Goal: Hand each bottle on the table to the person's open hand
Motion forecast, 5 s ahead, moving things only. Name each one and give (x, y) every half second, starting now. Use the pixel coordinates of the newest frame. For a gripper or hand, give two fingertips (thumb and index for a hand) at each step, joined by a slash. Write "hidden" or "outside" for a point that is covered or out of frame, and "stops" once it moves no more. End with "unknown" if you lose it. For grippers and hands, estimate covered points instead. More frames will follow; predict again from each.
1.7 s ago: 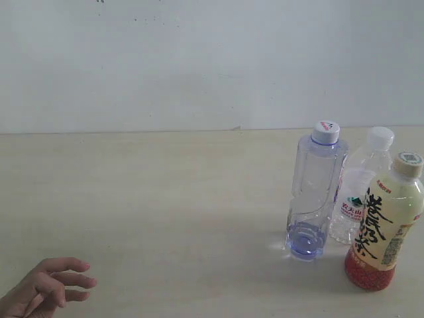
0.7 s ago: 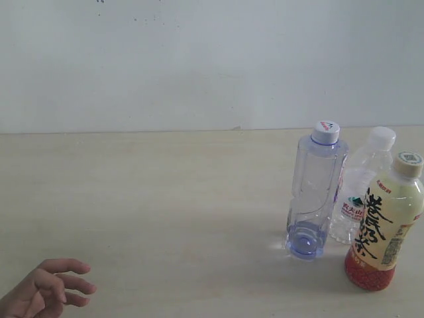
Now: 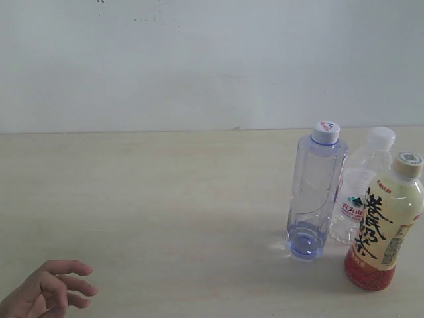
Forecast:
cream and red milk tea bottle: (386, 223) (386, 223) (386, 223) (386, 223) (386, 223) (386, 223) (387, 223) (398, 238) (338, 258) (241, 248) (179, 228)
person's hand with yellow sleeve: (64, 307)/(91, 270) (104, 299)/(132, 252) (144, 292)/(173, 234) (180, 281)/(209, 215) (195, 271)/(219, 200) (194, 276)/(221, 202) (195, 279)/(223, 204) (197, 284)/(227, 209) (202, 302)/(234, 221) (200, 294)/(217, 219) (175, 271)/(181, 209)
robot's right gripper: outside outside (412, 136)/outside (376, 147)/outside (371, 151)/outside (371, 153)/outside (380, 153)/(423, 149) (402, 148)/outside (357, 180)/(384, 171) (195, 159)/(222, 148) (160, 135)/(188, 124)

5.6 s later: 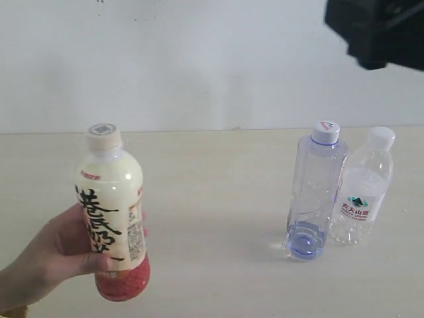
clear water bottle with white label: (362, 188) (362, 188) (362, 188) (366, 189) (371, 189) (388, 196) (416, 257) (295, 246) (211, 239) (122, 233) hidden
person's hand with yellow sleeve: (111, 263)/(136, 207) outside outside outside (235, 302)/(235, 192) (236, 299)/(236, 190) (237, 314)/(246, 197) (235, 288)/(230, 198) (224, 271)/(215, 200) (131, 264)/(133, 200) outside
robot's right gripper: (343, 5)/outside (378, 108)/outside (357, 128)/(407, 127) (362, 132)/(403, 132) (370, 136)/(397, 133) (402, 123)/outside outside (271, 185)/(297, 173) (188, 166)/(217, 151) (307, 44)/(375, 35) (298, 109)/(353, 99)

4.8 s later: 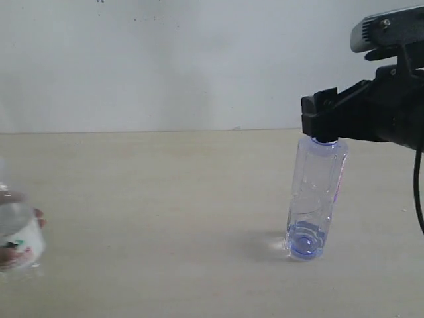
tall blue-tinted clear bottle: (315, 191) (315, 191) (315, 191) (309, 191) (267, 194) (207, 207) (146, 221) hidden hidden hidden hidden
person's hand with yellow sleeve: (15, 255)/(23, 196) outside outside (134, 287)/(149, 189) (192, 307)/(199, 185) (169, 289)/(182, 193) (146, 272)/(164, 202) outside outside outside outside
robot's right gripper: (312, 102)/(371, 87) (295, 120)/(348, 110) (296, 130)/(341, 122) (309, 121)/(335, 114) (235, 135)/(263, 121) (147, 151)/(181, 133) (119, 121)/(196, 92) outside outside outside outside

